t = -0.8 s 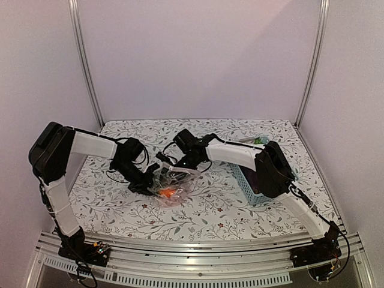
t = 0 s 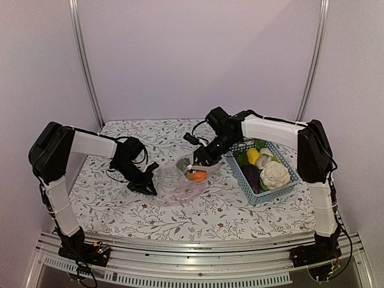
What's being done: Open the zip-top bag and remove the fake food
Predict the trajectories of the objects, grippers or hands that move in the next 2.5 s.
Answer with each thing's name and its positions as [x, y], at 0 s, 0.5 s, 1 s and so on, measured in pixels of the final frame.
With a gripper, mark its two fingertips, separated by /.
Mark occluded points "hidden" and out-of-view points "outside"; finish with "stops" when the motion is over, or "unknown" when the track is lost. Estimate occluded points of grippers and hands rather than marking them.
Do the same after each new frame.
green and orange fake mango: [193, 172] [222, 173] [256, 158] [252, 151] stops
robot's left gripper: [156, 195]/[156, 195] [152, 194]/[152, 194] [147, 188]/[152, 188] [140, 170]/[148, 170] [127, 154]/[140, 156] [101, 121]/[124, 121]
robot's right gripper: [190, 171]/[196, 170] [220, 173]/[224, 167] [257, 158]/[263, 155] [248, 154]/[258, 151] [261, 131]/[276, 127] [276, 130]/[295, 124]

